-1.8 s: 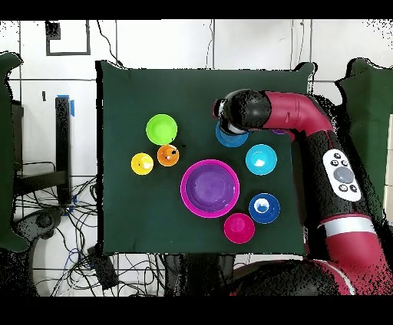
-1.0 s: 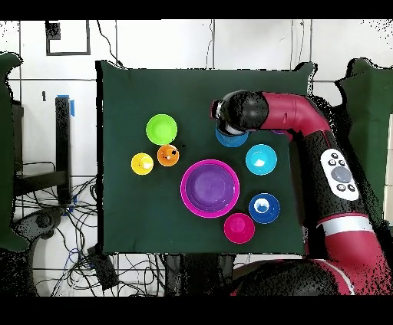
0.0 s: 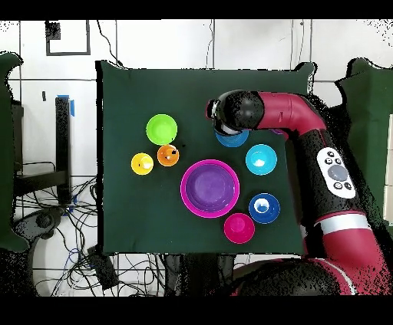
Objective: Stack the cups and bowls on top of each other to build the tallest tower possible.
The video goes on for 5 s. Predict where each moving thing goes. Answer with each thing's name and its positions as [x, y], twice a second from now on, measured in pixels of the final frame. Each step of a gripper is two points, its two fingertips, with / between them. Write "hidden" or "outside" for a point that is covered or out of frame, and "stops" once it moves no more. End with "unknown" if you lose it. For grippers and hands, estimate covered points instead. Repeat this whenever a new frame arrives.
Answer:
gripper: [215, 110]/[227, 112] [215, 111]/[227, 113] [214, 113]/[226, 116] [210, 119]/[222, 121] [208, 124]/[219, 126] [208, 126]/[219, 128] [208, 132]/[219, 134] [208, 132]/[219, 134] [215, 129]/[217, 129] [216, 127]/[217, 127] [217, 126]/[218, 126]

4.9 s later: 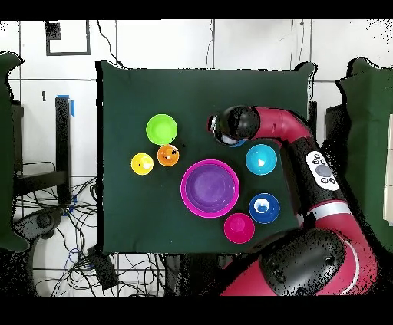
translucent blue bowl: [232, 131] [232, 126] [232, 121] [232, 120] [232, 120] [232, 120] [233, 119] [230, 117] [228, 128] [225, 139] [221, 147]
gripper: [217, 126]/[218, 126] [219, 122]/[219, 122] [220, 114]/[220, 114] [221, 112]/[221, 112] [220, 114]/[220, 114] [219, 114]/[219, 114] [216, 112]/[216, 112] [213, 110]/[213, 110] [211, 123]/[211, 123] [210, 135]/[210, 135] [206, 142]/[206, 142]

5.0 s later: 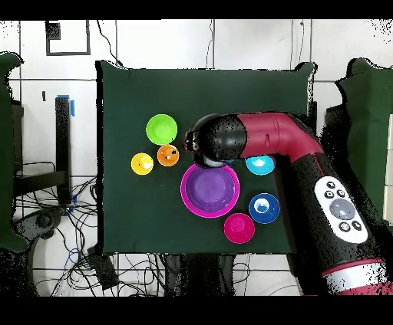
translucent blue bowl: [221, 147] [217, 150] [213, 152] [211, 155] [208, 162] [210, 168] [222, 170] [224, 170] [220, 166] [215, 167] [215, 169]
gripper: [206, 142]/[206, 142] [200, 148]/[200, 148] [196, 151]/[196, 151] [193, 153]/[193, 153] [190, 161]/[190, 161] [192, 167]/[192, 167] [207, 167]/[207, 167] [207, 167]/[207, 167] [202, 163]/[202, 163] [198, 164]/[198, 164] [198, 166]/[198, 166]

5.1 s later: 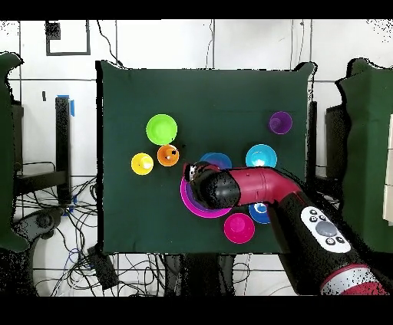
translucent blue bowl: [216, 170] [217, 170] [221, 176] [220, 180] [219, 184] [218, 188] [220, 194] [219, 198] [212, 201] stops
gripper: [198, 166]/[198, 166] [200, 167]/[200, 167] [205, 173]/[205, 173] [205, 177]/[205, 177] [201, 178]/[201, 178] [202, 186]/[202, 186] [204, 191]/[204, 191] [202, 195]/[202, 195] [195, 201]/[195, 201] stops

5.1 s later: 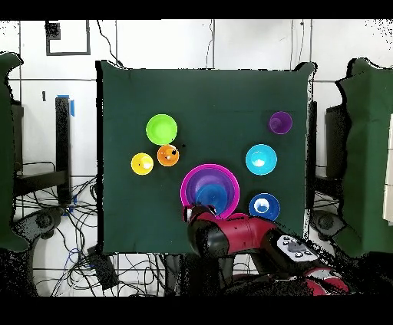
gripper: [196, 203]/[196, 203] [197, 203]/[197, 203] [195, 202]/[206, 202] [196, 202]/[207, 202] [194, 202]/[205, 202] [198, 199]/[209, 200] [202, 193]/[214, 194] [195, 186]/[208, 187] [181, 180]/[194, 180] [178, 170]/[191, 170] [182, 163]/[195, 163]

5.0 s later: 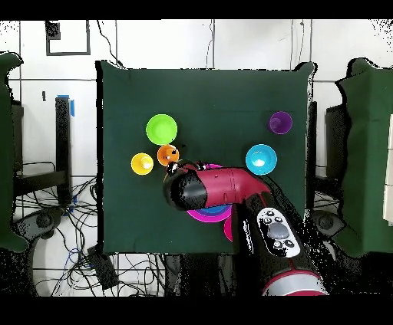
gripper: [183, 162]/[195, 163] [183, 161]/[195, 162] [183, 161]/[195, 162] [185, 161]/[198, 162] [189, 158]/[201, 159] [191, 147]/[203, 149] [189, 136]/[201, 138] [188, 130]/[200, 132] [188, 127]/[200, 129] [185, 124]/[197, 125] [177, 124]/[189, 125]

